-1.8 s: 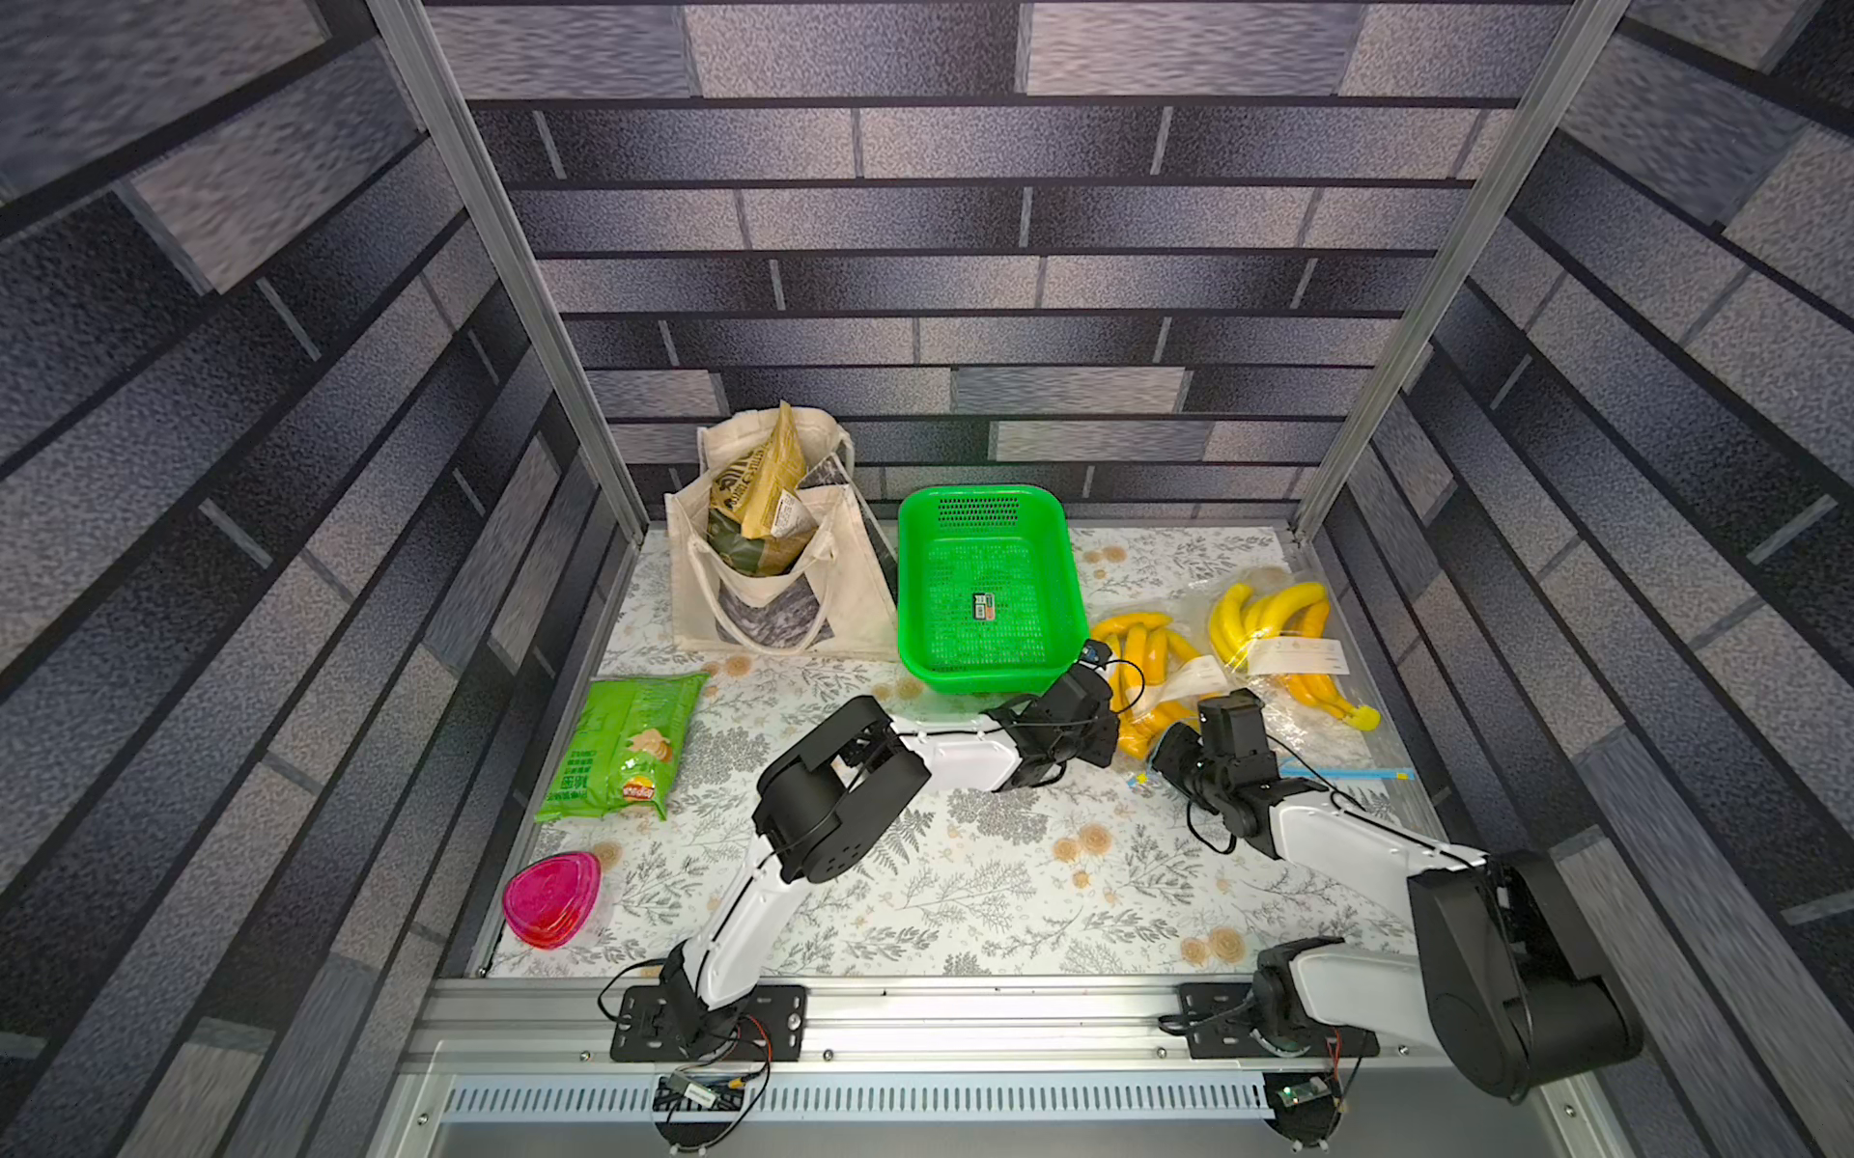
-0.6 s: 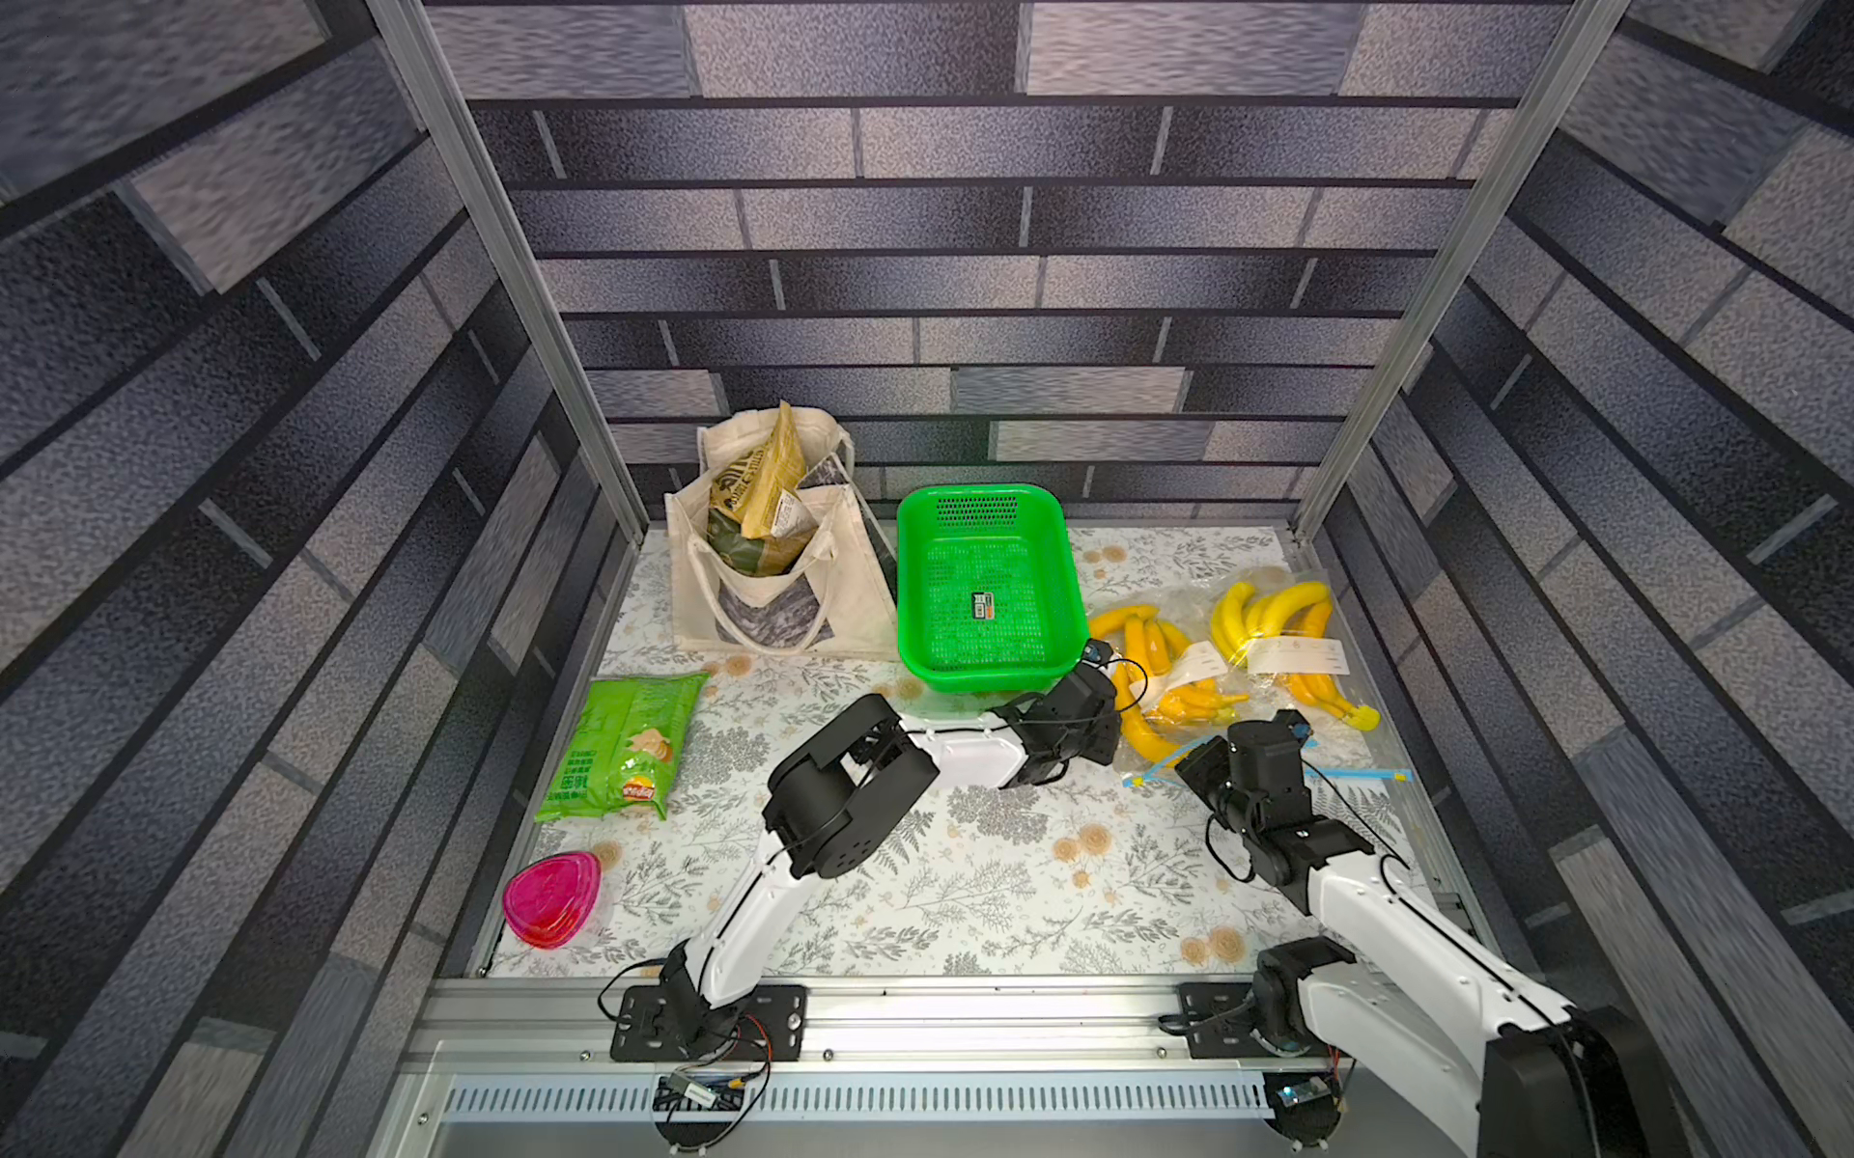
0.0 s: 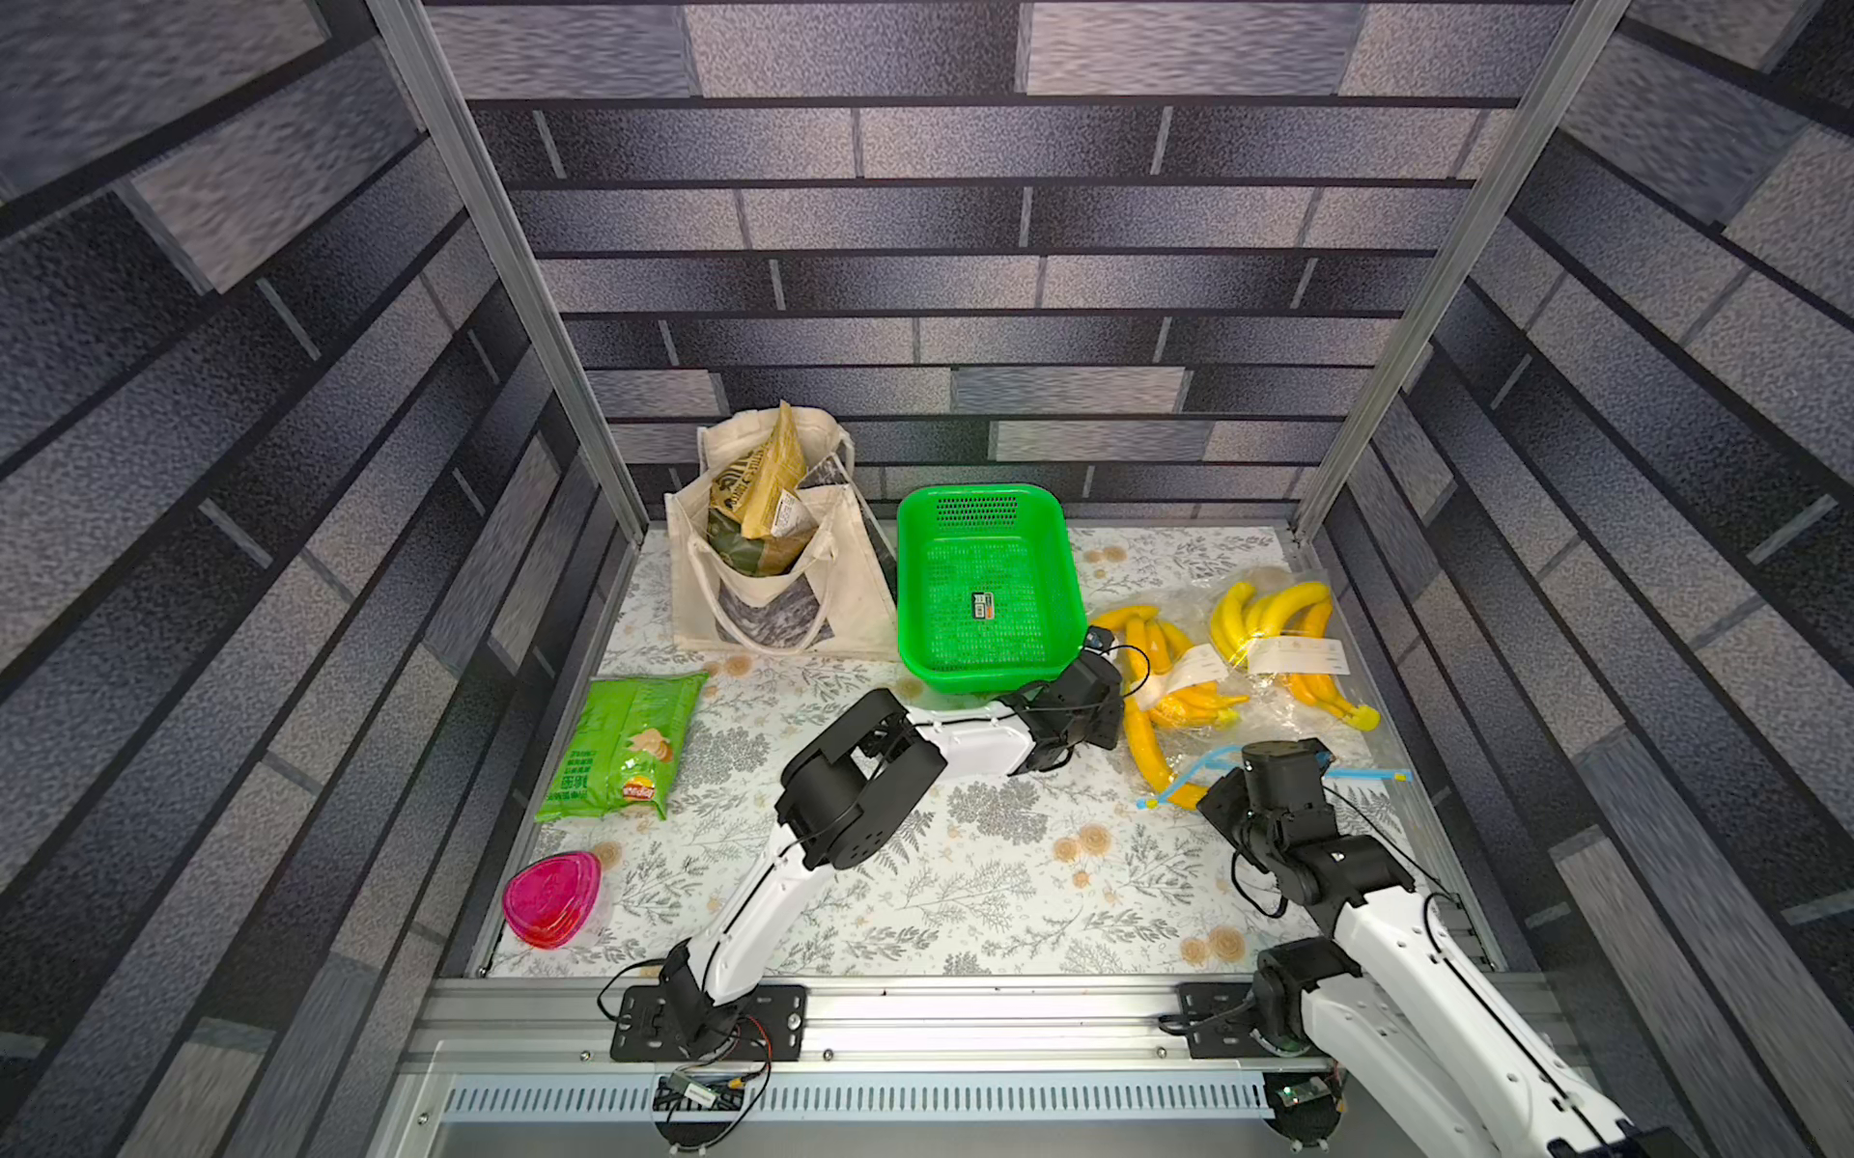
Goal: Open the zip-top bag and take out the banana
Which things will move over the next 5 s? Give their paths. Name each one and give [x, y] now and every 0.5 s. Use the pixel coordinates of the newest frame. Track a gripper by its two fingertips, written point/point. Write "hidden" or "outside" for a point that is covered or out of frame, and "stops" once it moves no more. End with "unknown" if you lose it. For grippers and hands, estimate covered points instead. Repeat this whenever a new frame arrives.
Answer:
single orange-yellow banana: [1150, 758] [1150, 753] [1152, 751] [1156, 746] [1159, 744] [1161, 757] [1180, 762] [1217, 767] [1240, 788] [1260, 796] [1246, 779]
left gripper: [1124, 715]/[1115, 703] [1124, 715]/[1115, 703] [1126, 717]/[1117, 705] [1130, 721]/[1122, 710] [1133, 723]/[1124, 712] [1135, 720]/[1126, 708] [1136, 716]/[1127, 704] [1139, 704]/[1130, 693] [1147, 685]/[1138, 674] [1150, 692]/[1141, 680] [1121, 697]/[1111, 686]
right gripper: [1194, 808]/[1205, 793] [1188, 799]/[1199, 787] [1186, 788]/[1197, 776] [1187, 777]/[1199, 765] [1199, 773]/[1210, 761] [1210, 786]/[1222, 774] [1235, 791]/[1247, 779] [1270, 791]/[1282, 779] [1288, 799]/[1299, 787] [1314, 802]/[1325, 790] [1311, 785]/[1322, 773]

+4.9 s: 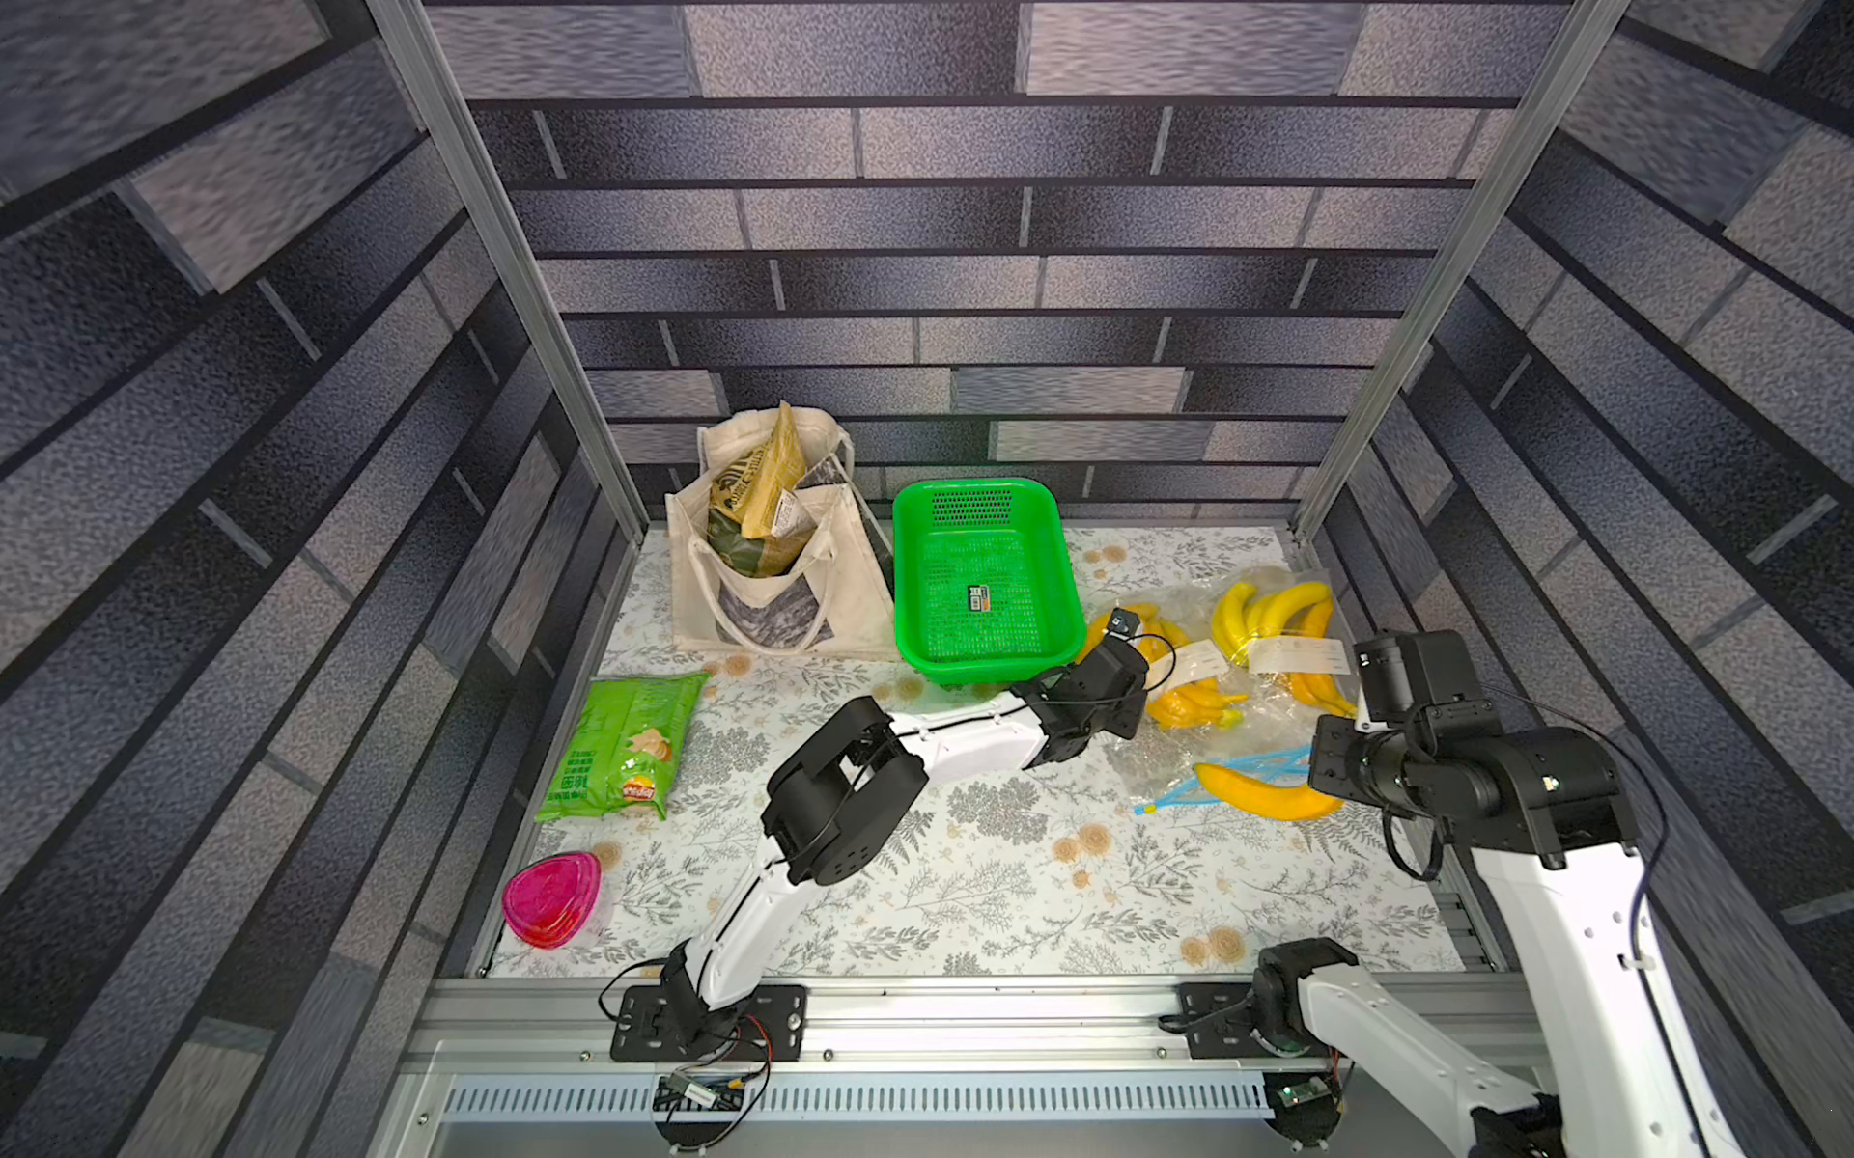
single orange-yellow banana: [1266, 796] [1166, 713] [1064, 624] [992, 562] [974, 560] [977, 585] [979, 605] stops
left gripper: [1147, 701]/[1139, 689] [1015, 684]/[999, 672] [923, 685]/[902, 672] [894, 700]/[874, 685] [930, 704]/[911, 686] [1031, 705]/[1015, 686] [1124, 699]/[1109, 678] [1169, 682]/[1152, 661] [1188, 692]/[1172, 675] [1176, 692]/[1163, 680] [1172, 696]/[1160, 685]
right gripper: [1333, 802]/[1344, 790] [1227, 717]/[1235, 703] [1116, 631]/[1121, 617] [1031, 571]/[1034, 557] [1038, 593]/[1044, 578] [1121, 685]/[1133, 668] [1195, 771]/[1212, 753] [1213, 797]/[1230, 780] [1203, 771]/[1221, 754] [1193, 746]/[1213, 729] [1191, 745]/[1211, 727]

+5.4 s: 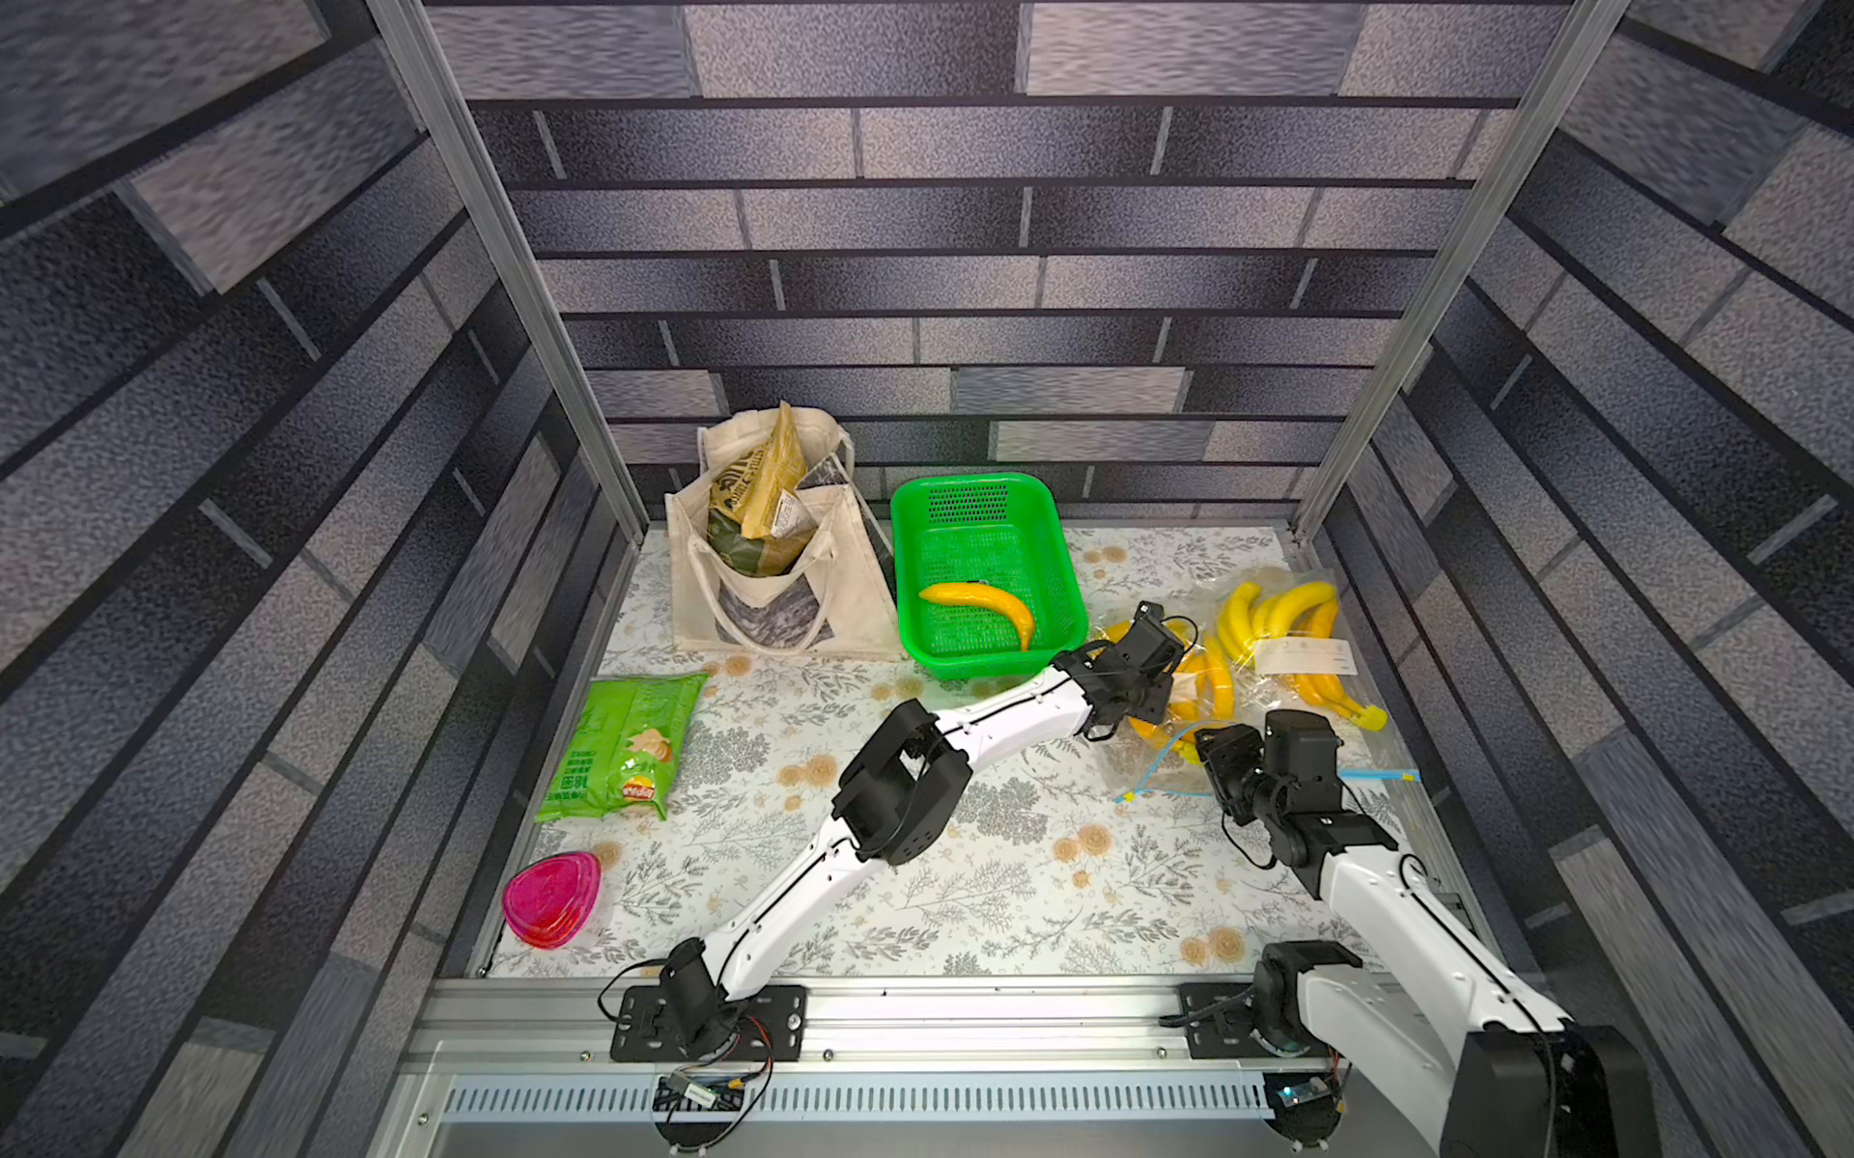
joined pair of orange-yellow bananas: [1156, 703] [1156, 710] [1156, 715] [1167, 730] [1192, 747] [1220, 768] [1247, 787] [1271, 802] [1289, 816] [1304, 821] [1268, 804]
curved orange-yellow banana: [1217, 680] [1216, 684] [1211, 686] [1209, 699] [1206, 701] [1205, 703] [1205, 708] [1204, 713] stops
left gripper: [1170, 701]/[1159, 689] [1169, 707]/[1158, 696] [1164, 712]/[1153, 701] [1172, 715]/[1160, 703] [1172, 686]/[1160, 674] [1170, 666]/[1159, 654] [1170, 665]/[1159, 653] [1167, 665]/[1156, 653] [1160, 669]/[1149, 657] [1149, 676]/[1137, 664] [1119, 684]/[1107, 672]
right gripper: [1191, 750]/[1211, 730] [1182, 761]/[1202, 742] [1185, 761]/[1199, 747] [1215, 764]/[1227, 753] [1253, 771]/[1264, 759] [1291, 783]/[1303, 771] [1324, 794]/[1336, 783] [1349, 798]/[1361, 787] [1368, 802]/[1381, 793] [1388, 799]/[1402, 790] [1358, 781]/[1373, 772]

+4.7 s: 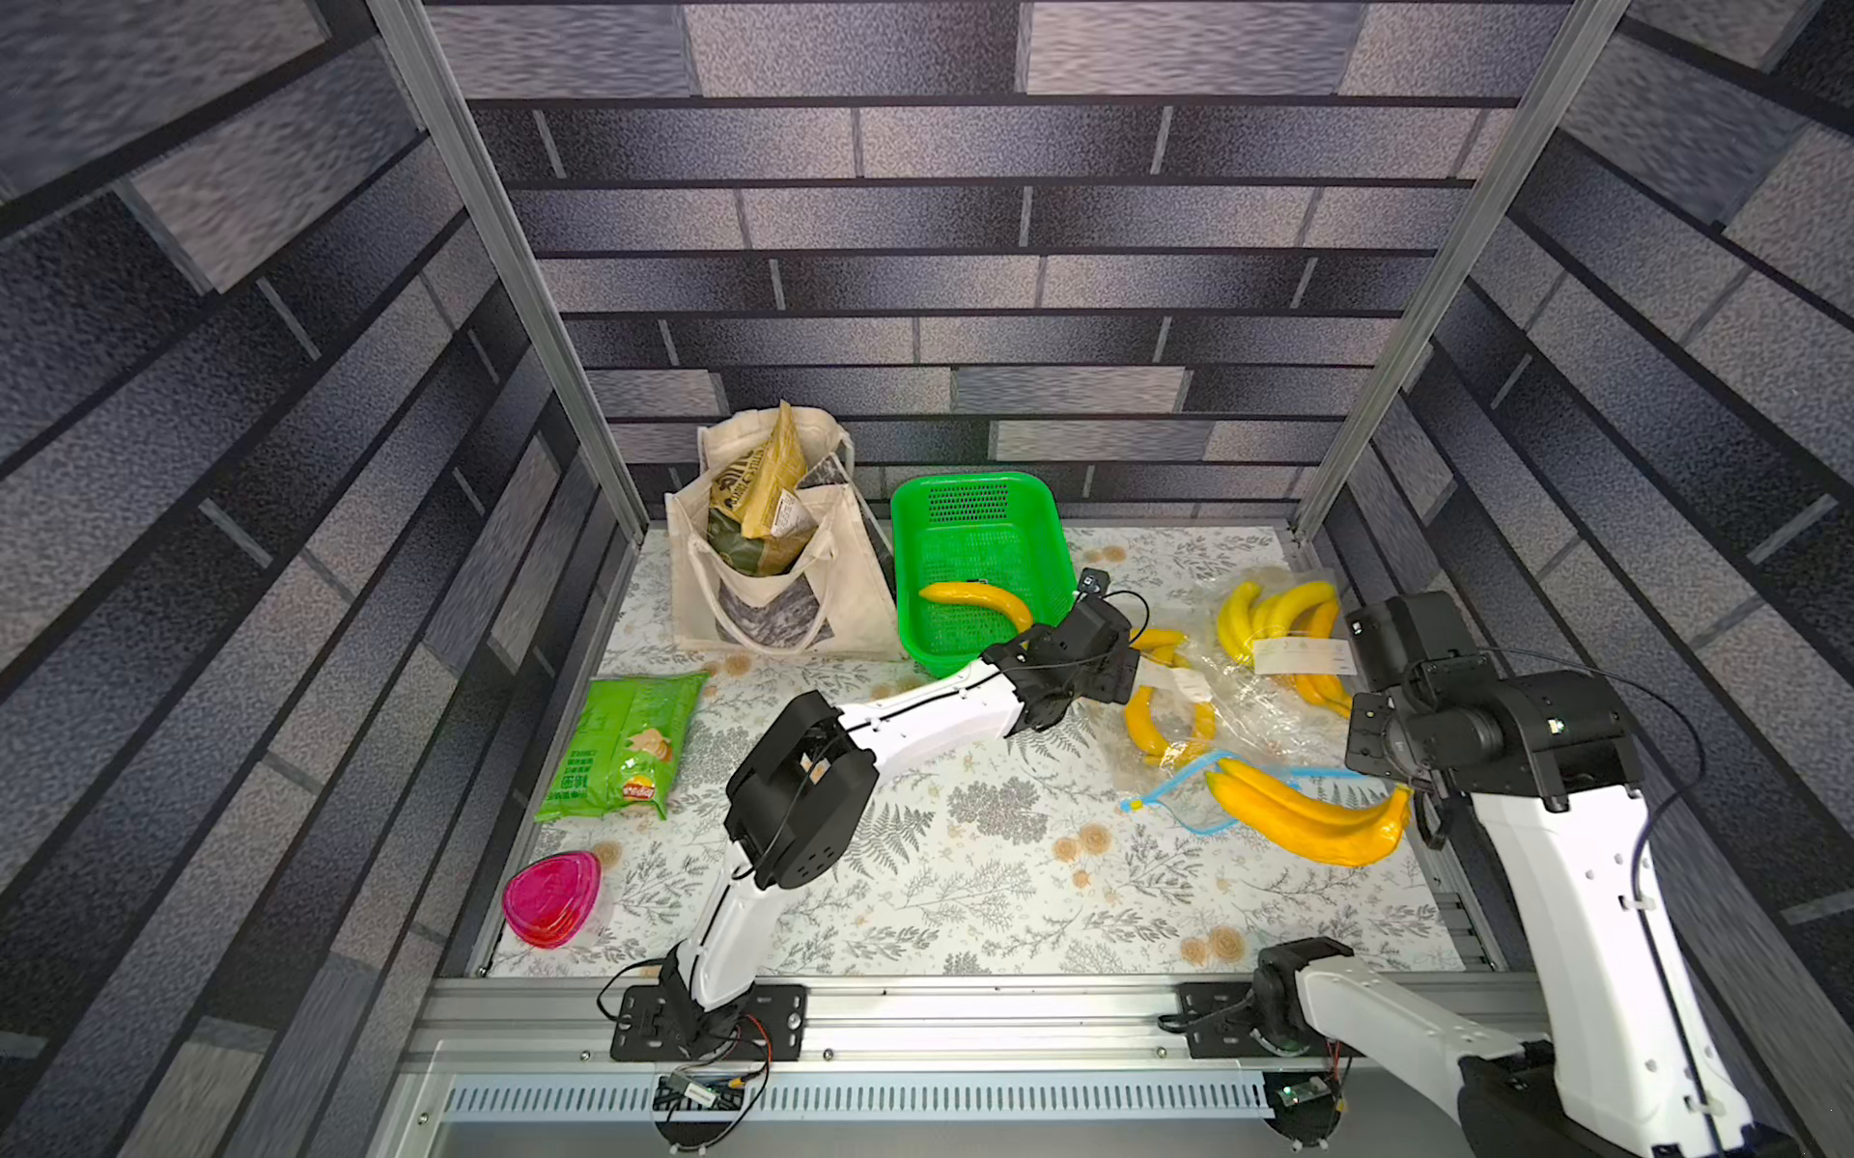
joined pair of orange-yellow bananas: [1307, 816] [1243, 796] [1109, 654] [1020, 572] [988, 547] stops
left gripper: [1141, 680]/[1130, 669] [1104, 686]/[1092, 675] [970, 657]/[950, 640] [920, 679]/[902, 651] [904, 696]/[887, 664] [910, 708]/[893, 676] [985, 708]/[969, 677] [1083, 695]/[1068, 666] [1144, 674]/[1130, 645] [1176, 663]/[1160, 636] [1177, 684]/[1161, 666]
right gripper: [1396, 793]/[1411, 785] [1333, 773]/[1347, 764] [1188, 643]/[1199, 631] [1086, 565]/[1095, 553] [1046, 544]/[1055, 530] [1035, 552]/[1046, 536] [1090, 626]/[1103, 607] [1167, 746]/[1182, 726] [1190, 835]/[1207, 815] [1167, 841]/[1184, 821] [1153, 796]/[1170, 776]

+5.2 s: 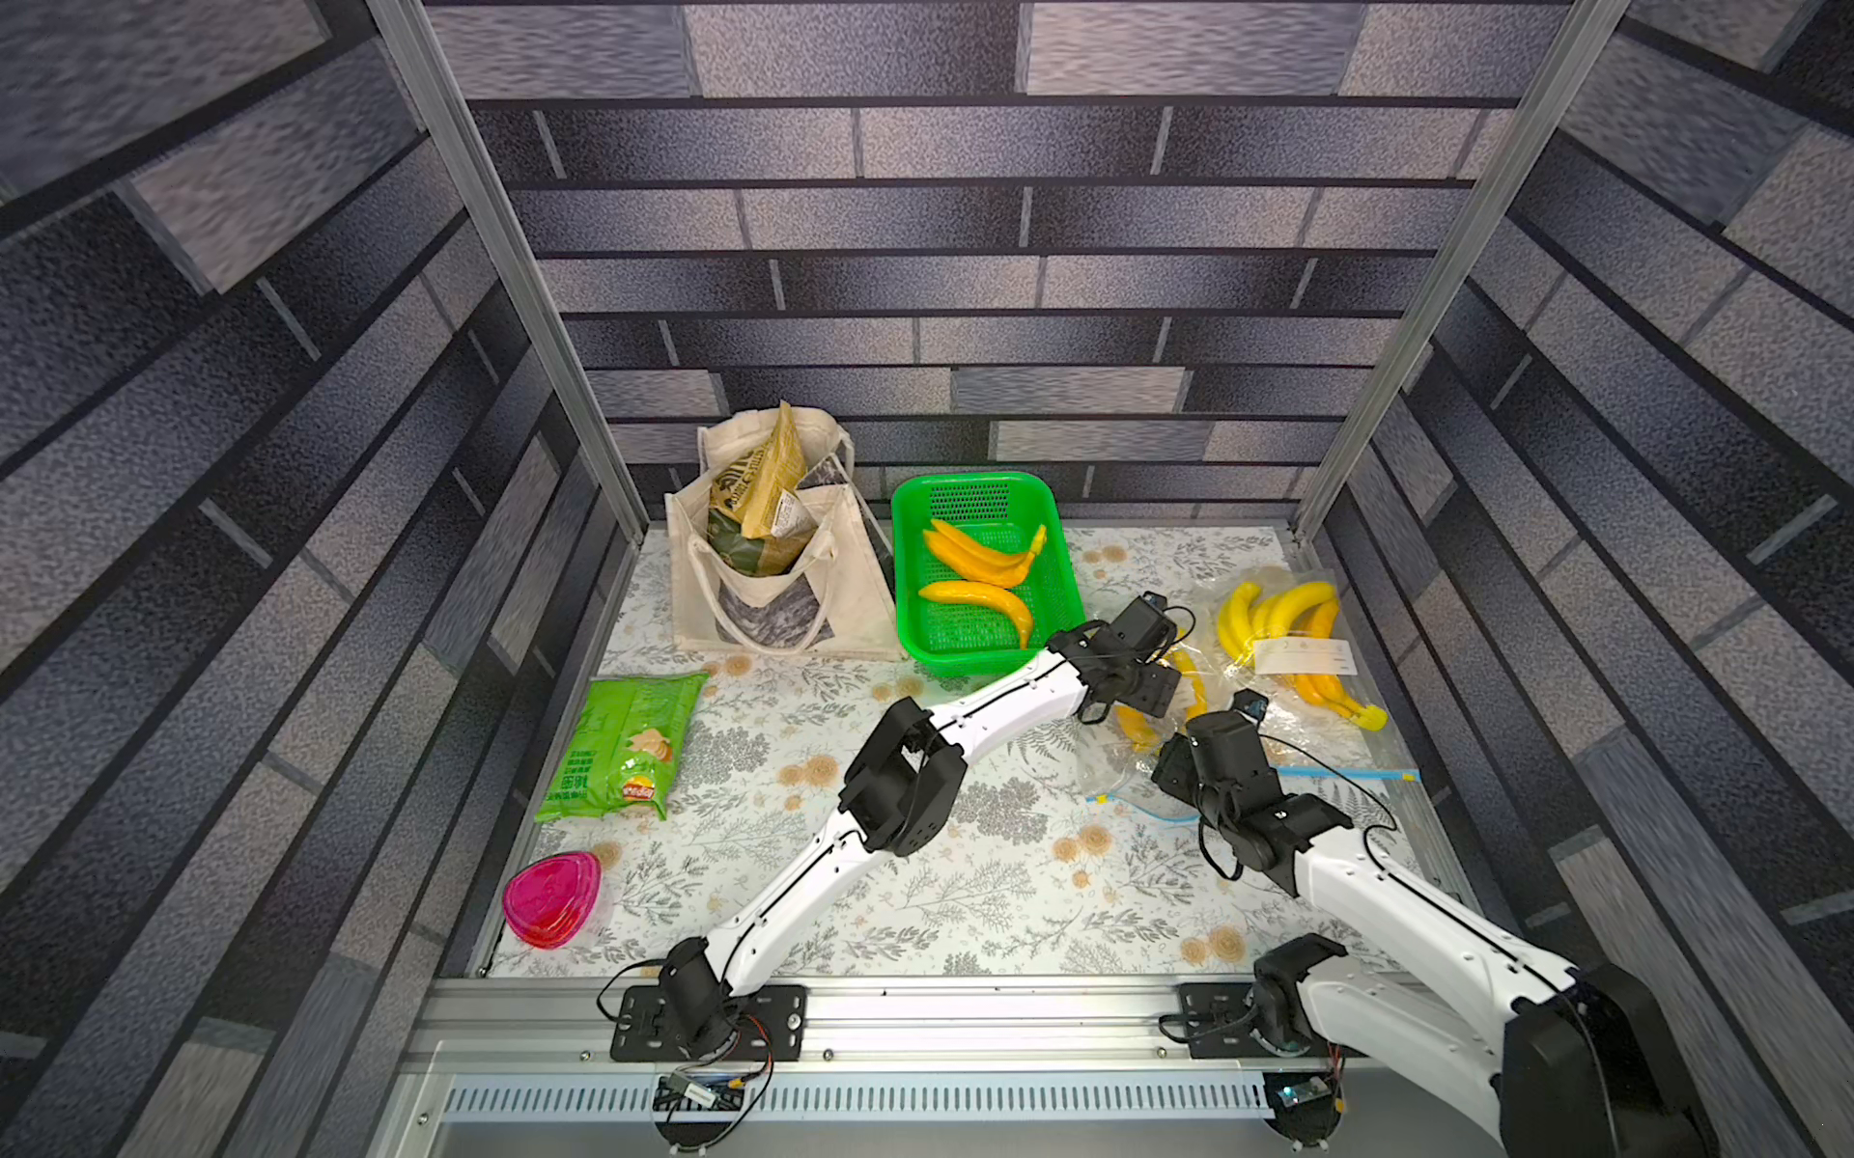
single orange-yellow banana: hidden [1136, 640] [1139, 641] [1141, 643] [1142, 644] [1144, 645] [1147, 646] [1155, 653] [1166, 664] stops
curved orange-yellow banana: [1194, 698] [1188, 692] [1188, 687] [1188, 683] [1189, 685] [1190, 689] [1191, 697] [1193, 723] [1209, 744] stops
right gripper: [1150, 776]/[1167, 756] [1133, 756]/[1150, 735] [1121, 749]/[1139, 729] [1111, 744]/[1129, 724] [1105, 744]/[1122, 726] [1099, 744]/[1113, 729] [1105, 749]/[1117, 737] [1117, 777]/[1128, 766] [1131, 794]/[1142, 783] stops

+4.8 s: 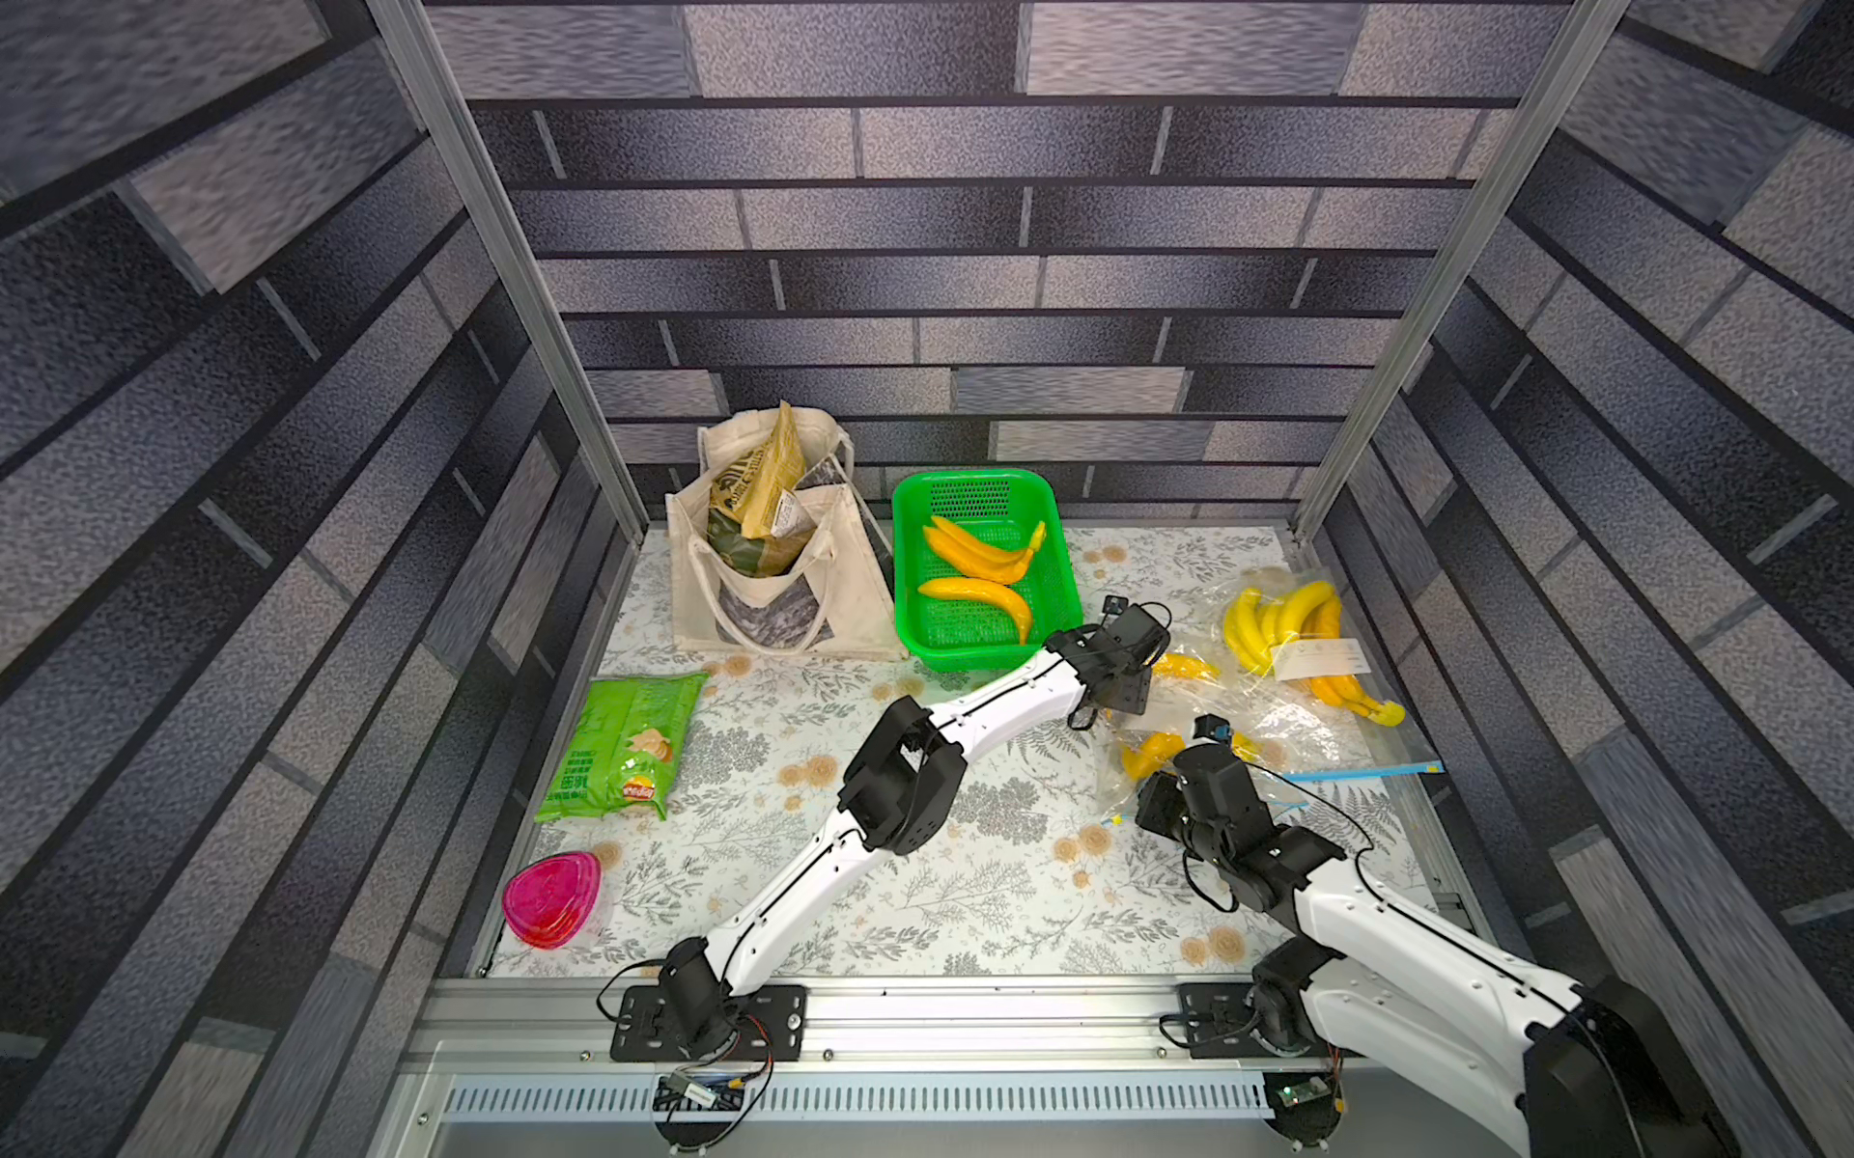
clear zip-top bag: [1182, 718] [1182, 718] [1187, 710] [1185, 684] [1180, 673] [1179, 667] [1178, 664] [1170, 675] [1162, 686] [1156, 692] [1150, 698]
single orange-yellow banana: [1167, 666] [1170, 666] [1175, 653] [1181, 594] [1174, 580] [1173, 576] [1172, 604] [1166, 664] [1161, 677] [1151, 692] [1141, 706]
curved orange-yellow banana: [1150, 756] [1150, 756] [1150, 756] [1148, 763] [1127, 764] [1107, 763] [1091, 757] [1099, 748] [1071, 713] [1005, 627] [938, 541]
curved orange-yellow banana: [1211, 747] [1211, 747] [1211, 747] [1181, 737] [1169, 758] [1169, 755] [1164, 749] [1156, 749] [1150, 748] [1134, 745] [1118, 741]
left gripper: [1144, 698]/[1133, 686] [1141, 698]/[1130, 686] [1147, 687]/[1135, 676] [1147, 633]/[1136, 622] [1140, 620]/[1128, 609] [1140, 618]/[1129, 606] [1145, 619]/[1133, 605] [1146, 625]/[1136, 603] [1095, 624]/[1085, 594] [981, 649]/[965, 619] [866, 675]/[846, 643]
right gripper: [1136, 796]/[1147, 785] [1136, 796]/[1147, 785] [1136, 796]/[1147, 785] [1128, 794]/[1140, 782] [1109, 811]/[1121, 799] [1091, 822]/[1103, 810] [1081, 822]/[1093, 811] [1091, 813]/[1106, 802] [1062, 775]/[1077, 764] [995, 678]/[1009, 669] [927, 582]/[941, 573]

